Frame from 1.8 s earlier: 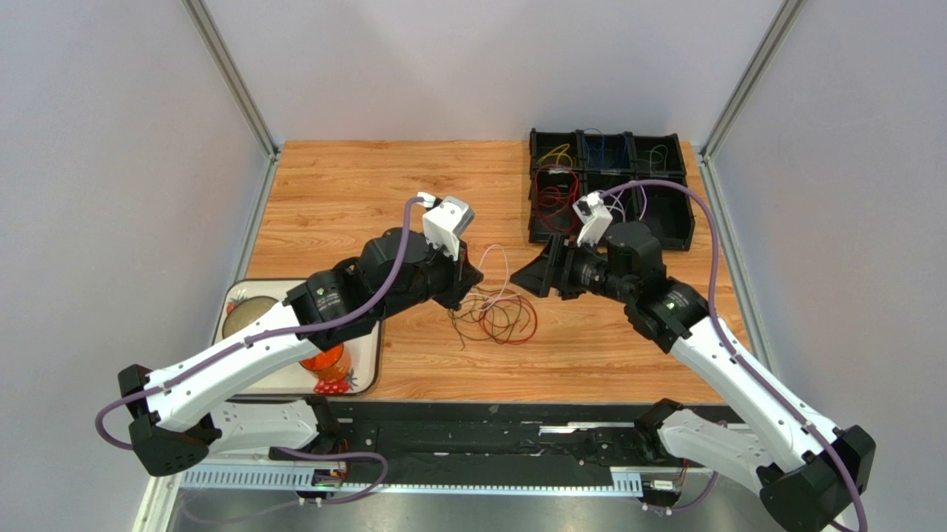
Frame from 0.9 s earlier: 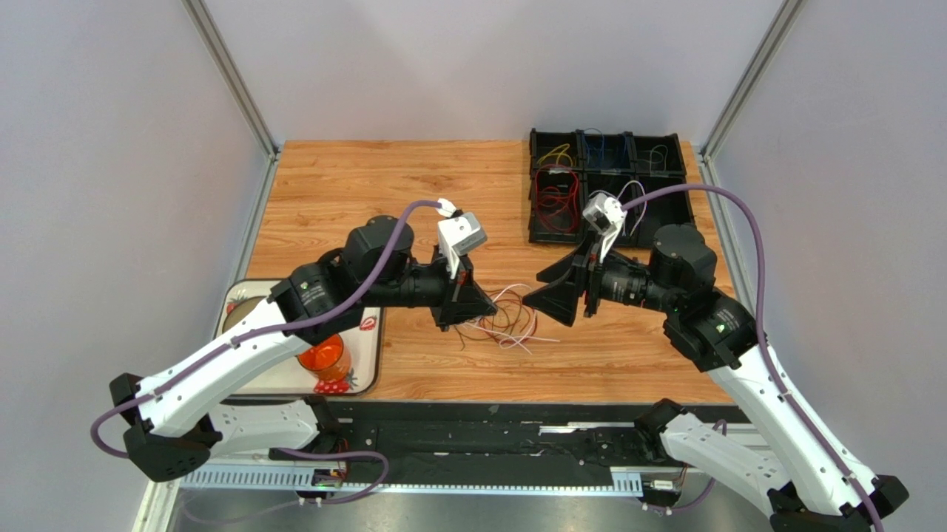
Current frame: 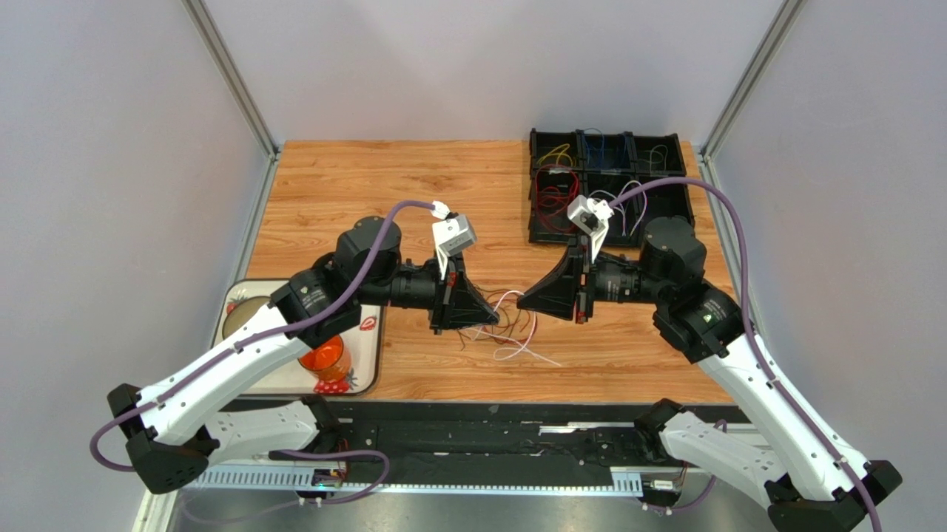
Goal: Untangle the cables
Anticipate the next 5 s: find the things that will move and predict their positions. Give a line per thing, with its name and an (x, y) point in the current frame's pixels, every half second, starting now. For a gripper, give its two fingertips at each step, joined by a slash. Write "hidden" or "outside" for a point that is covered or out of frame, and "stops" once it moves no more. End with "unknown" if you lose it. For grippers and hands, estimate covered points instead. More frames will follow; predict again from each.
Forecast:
white cable: (515, 328) (523, 272) (544, 220) (579, 186) (603, 180) (608, 180) (608, 191) (612, 197) (615, 201) (615, 205) (614, 212)
robot's left gripper: (498, 319)/(498, 319) (465, 297)/(489, 325) (350, 291)/(393, 309) (316, 302)/(360, 316) (323, 298)/(366, 311) stops
robot's right gripper: (516, 303)/(516, 303) (523, 255)/(523, 255) (555, 171)/(555, 171) (593, 142)/(593, 142) (619, 139)/(619, 139) (626, 137)/(626, 137) (620, 163)/(620, 163) (632, 181)/(632, 181) (625, 193)/(625, 193) (611, 189)/(611, 189) (593, 205)/(593, 205)

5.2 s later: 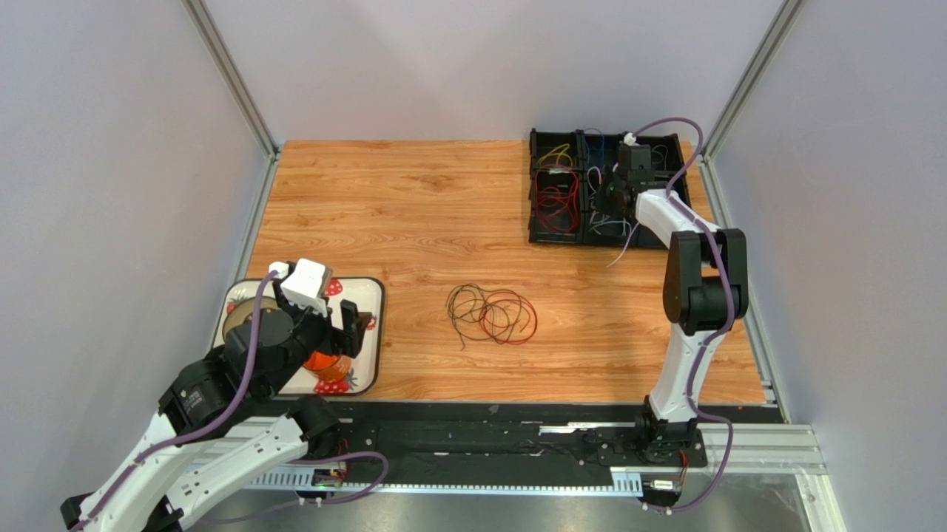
red cable: (507, 318) (507, 318) (507, 318) (507, 318) (507, 318) (507, 318) (507, 318) (501, 304) (473, 296) (466, 307) (467, 307)
thin brown cable: (487, 313) (487, 313) (487, 313) (487, 313) (487, 313) (487, 313) (487, 313) (485, 298) (476, 272) (482, 286) (493, 320)
robot's left gripper: (330, 299)/(370, 313) (329, 299)/(370, 313) (335, 299)/(375, 314) (378, 300)/(414, 317) (426, 301)/(458, 315) (437, 309)/(465, 320) (458, 306)/(458, 306) (463, 283)/(463, 283) (454, 247)/(454, 247) (441, 242)/(441, 242) (469, 306)/(469, 306)
robot's right gripper: (593, 207)/(593, 207) (593, 189)/(603, 193) (602, 191)/(615, 195) (558, 289)/(570, 291) (555, 303)/(569, 304) (548, 307)/(562, 308) (547, 309)/(560, 310) (549, 308)/(562, 309) (551, 304)/(565, 304) (555, 301)/(568, 301) (553, 293)/(572, 293)

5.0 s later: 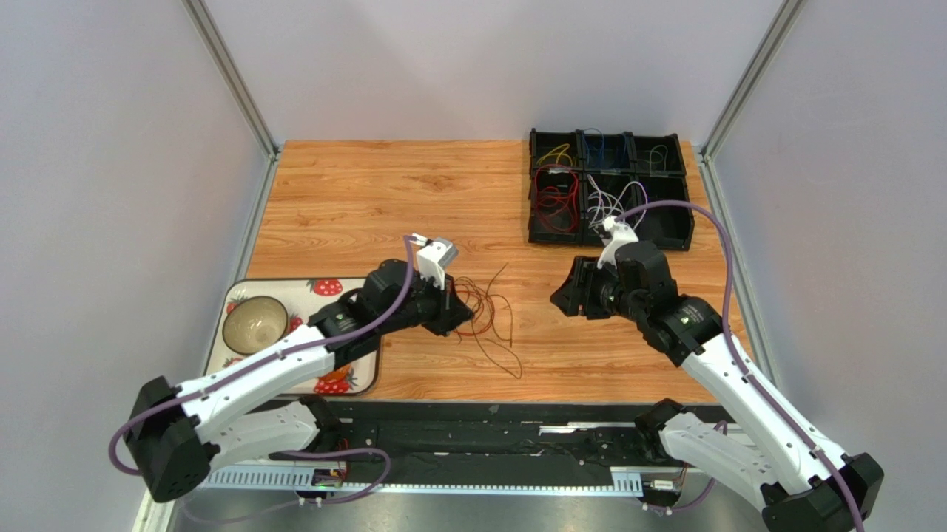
thin brown cable: (494, 324) (518, 327) (526, 323) (520, 321) (518, 321) (518, 321) (518, 321) (516, 322) (514, 319) (518, 275) (539, 216)
robot's left gripper: (473, 313)/(473, 313) (500, 307)/(500, 307) (499, 314)/(499, 314) (499, 314)/(499, 314) (500, 315)/(500, 315) (501, 316)/(501, 316) (502, 317)/(502, 317) (503, 317)/(503, 317) (488, 308)/(519, 317) (418, 272)/(457, 287) (333, 296)/(377, 309)
robot's right gripper: (552, 299)/(571, 298) (552, 305)/(572, 305) (543, 321)/(563, 322) (532, 334)/(553, 334) (524, 338)/(548, 346) (521, 331)/(555, 353) (521, 321)/(550, 338) (540, 327)/(540, 328) (537, 323)/(537, 323) (535, 271)/(535, 271) (564, 205)/(564, 205)

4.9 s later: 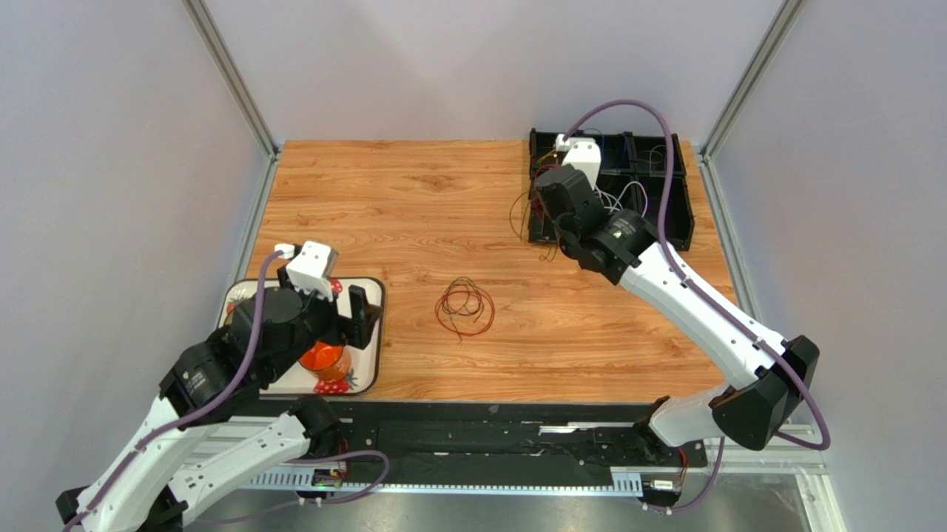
thin brown cable: (536, 222) (569, 166) (638, 151) (661, 163) (667, 180) (669, 196) (669, 203) (667, 214) stops
robot's left gripper: (336, 294)/(381, 307) (325, 299)/(370, 311) (323, 300)/(368, 311) (325, 300)/(369, 311) (328, 299)/(372, 310) (329, 298)/(374, 309) (329, 298)/(374, 308) (330, 297)/(375, 307) (331, 297)/(375, 307) (341, 297)/(386, 309) (380, 296)/(420, 308)
robot's right gripper: (558, 215)/(558, 215) (609, 157)/(609, 157) (674, 149)/(674, 149) (696, 162)/(696, 162) (692, 175)/(692, 175) (696, 193)/(696, 193) (681, 185)/(695, 189) (675, 192)/(698, 199) (645, 192)/(670, 200) (598, 228)/(623, 241) (567, 268)/(592, 276)

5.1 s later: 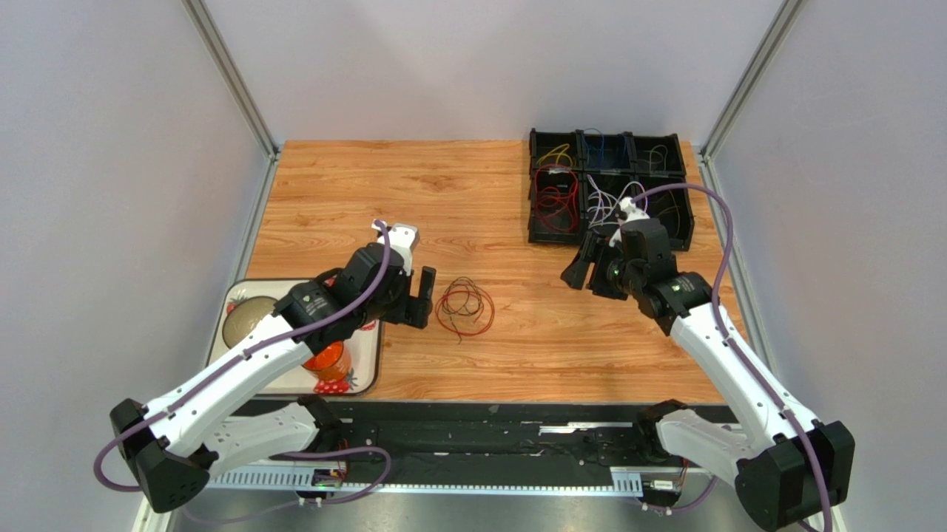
red cable: (465, 309) (465, 309) (465, 309) (465, 308) (469, 300) (477, 280) (475, 263) (473, 272) (476, 277) (475, 280) (473, 288)
thin brown cable: (463, 303) (463, 303) (463, 303) (463, 302) (467, 294) (473, 272) (471, 256) (470, 264) (472, 268) stops
robot's left gripper: (390, 296)/(430, 306) (423, 290)/(459, 299) (435, 283)/(464, 293) (440, 275)/(465, 284) (454, 273)/(454, 273) (458, 249)/(458, 249) (451, 235)/(451, 235) (451, 243)/(451, 243) stops
robot's right gripper: (562, 276)/(588, 283) (552, 295)/(578, 300) (548, 305)/(574, 309) (548, 308)/(573, 311) (547, 309)/(573, 312) (545, 309)/(570, 311) (518, 299)/(542, 294) (507, 296)/(529, 286) (497, 291)/(513, 278) (487, 296)/(500, 281) (491, 289)/(494, 286)

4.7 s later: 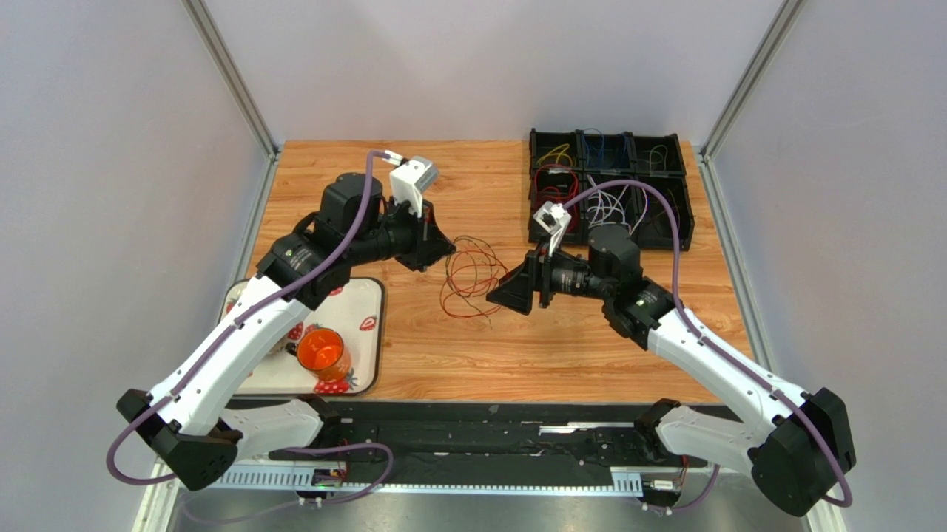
red cable: (473, 282) (473, 290) (489, 285) (542, 269) (556, 238) (560, 189) (558, 173) (556, 186) (555, 199) (555, 204) (556, 206)
thin brown cable: (472, 270) (472, 277) (456, 284) (423, 294) (410, 333) (404, 339) stops
robot's left gripper: (454, 248)/(454, 248) (455, 251)/(455, 251) (440, 251)/(440, 251) (404, 255)/(404, 255) (390, 289)/(390, 289) (376, 307)/(376, 307) stops
robot's right gripper: (486, 296)/(498, 283) (493, 286)/(493, 285) (508, 277)/(508, 277) (551, 264)/(551, 264) (572, 237)/(572, 237) (575, 182)/(575, 182) (575, 149)/(575, 149) (569, 173)/(569, 173) (564, 192)/(564, 192) (557, 177)/(557, 177) (556, 182)/(568, 183)

